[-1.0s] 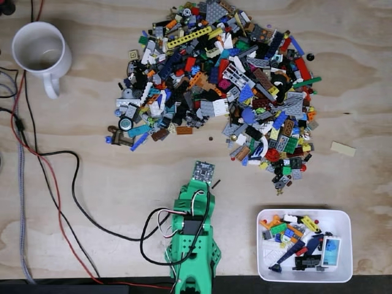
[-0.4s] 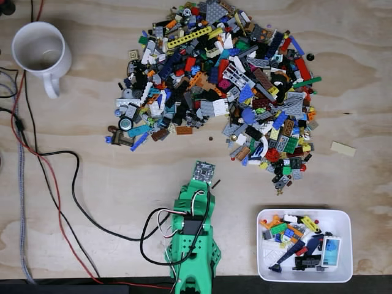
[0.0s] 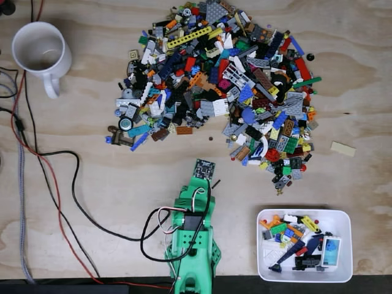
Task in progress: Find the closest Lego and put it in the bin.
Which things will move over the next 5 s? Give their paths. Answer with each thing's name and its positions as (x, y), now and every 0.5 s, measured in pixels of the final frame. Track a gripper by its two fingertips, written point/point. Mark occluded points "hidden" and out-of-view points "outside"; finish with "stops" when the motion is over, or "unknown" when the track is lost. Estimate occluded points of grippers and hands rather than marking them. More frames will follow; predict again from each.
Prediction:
small round brown Lego piece: (211, 138) hidden hidden hidden hidden hidden hidden hidden hidden hidden (282, 220)
gripper: (200, 198)/(200, 198) (204, 169)/(201, 168) (212, 150)/(207, 148) (214, 146)/(210, 144) (216, 148)/(211, 146) (216, 147)/(213, 146) (228, 144)/(226, 143) (280, 174)/(278, 172) (298, 229)/(296, 226) (300, 228)/(292, 212) (234, 176)/(234, 175)

